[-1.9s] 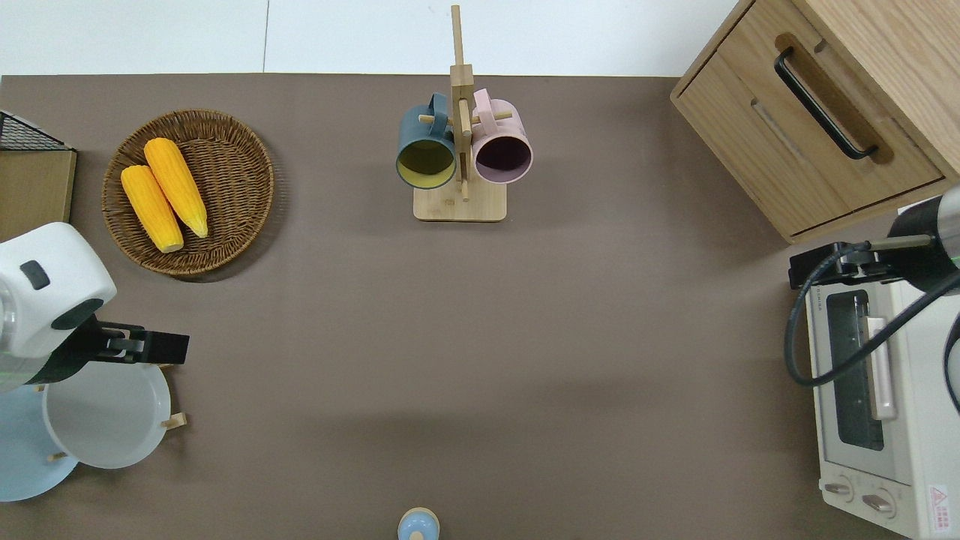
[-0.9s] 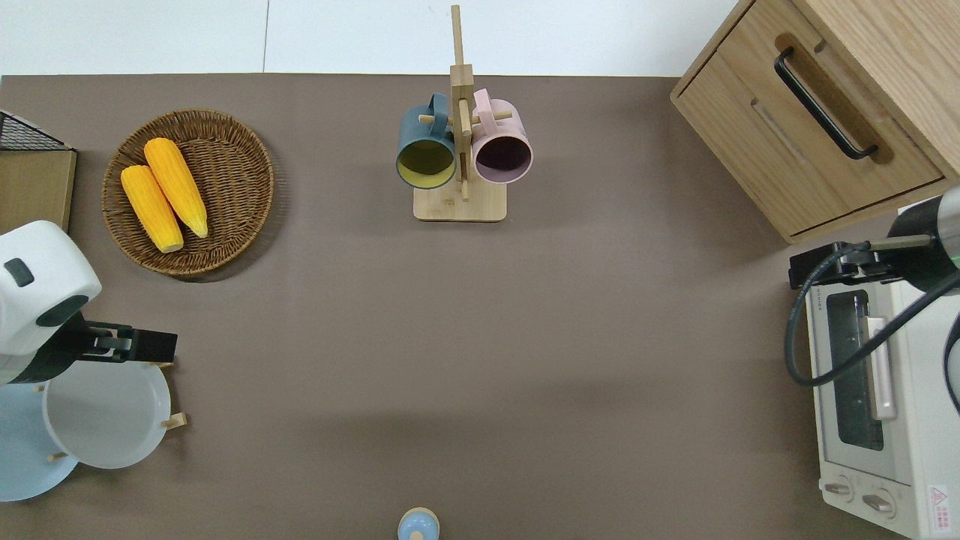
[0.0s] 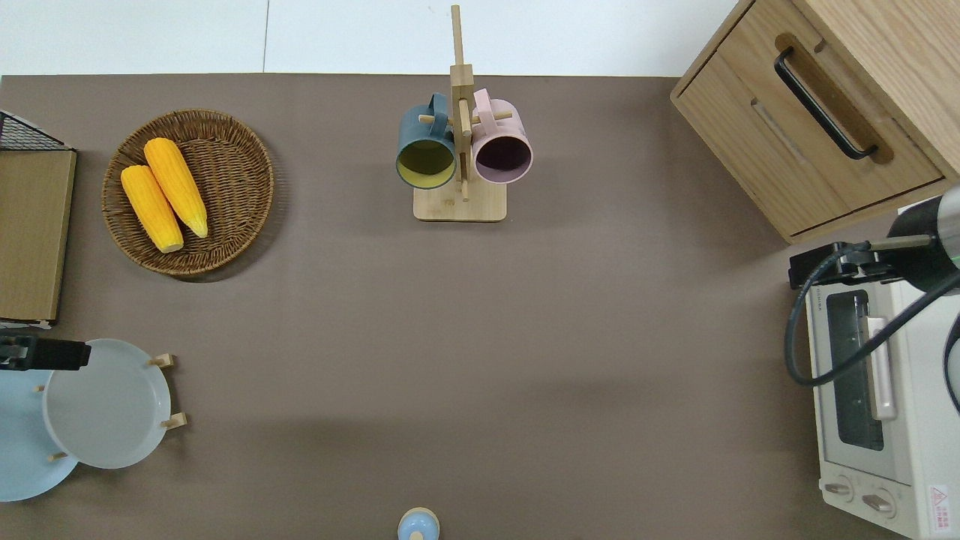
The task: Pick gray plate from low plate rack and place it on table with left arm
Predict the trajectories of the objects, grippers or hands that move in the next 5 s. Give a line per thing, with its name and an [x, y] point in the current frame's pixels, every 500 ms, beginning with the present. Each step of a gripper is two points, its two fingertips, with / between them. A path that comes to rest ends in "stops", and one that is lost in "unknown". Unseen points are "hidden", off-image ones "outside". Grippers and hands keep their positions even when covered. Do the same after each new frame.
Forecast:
gray plate: [106, 403] [106, 403] [106, 403] [106, 403] [106, 403] [106, 404] [104, 406] [102, 407] [75, 415] [60, 427] [75, 444]
left gripper: [87, 354]/[87, 357] [47, 361]/[50, 362] [62, 369]/[65, 369] [85, 375]/[86, 373] [108, 380]/[108, 377] [105, 382]/[106, 380] [99, 384]/[100, 383] [91, 386]/[93, 386] [63, 390]/[66, 390] [44, 399]/[47, 399] [62, 412]/[65, 411]

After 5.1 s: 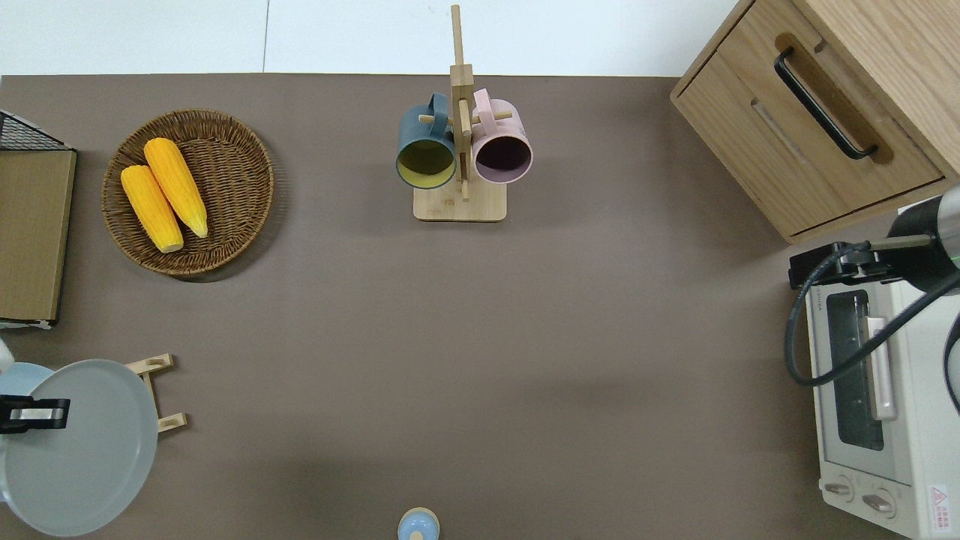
gray plate: [78, 447] [196, 442] [250, 413] [264, 391] [267, 391] [273, 390] [276, 394] [283, 393] stops
left gripper: [66, 414]/[69, 413] [178, 409]/[181, 409] [234, 382]/[235, 384] [251, 363]/[251, 366] [255, 365]/[254, 368] [261, 365]/[259, 368] [275, 365]/[270, 368] [276, 361]/[270, 364] [237, 351]/[231, 354] [199, 344]/[194, 348] [169, 343]/[167, 348]

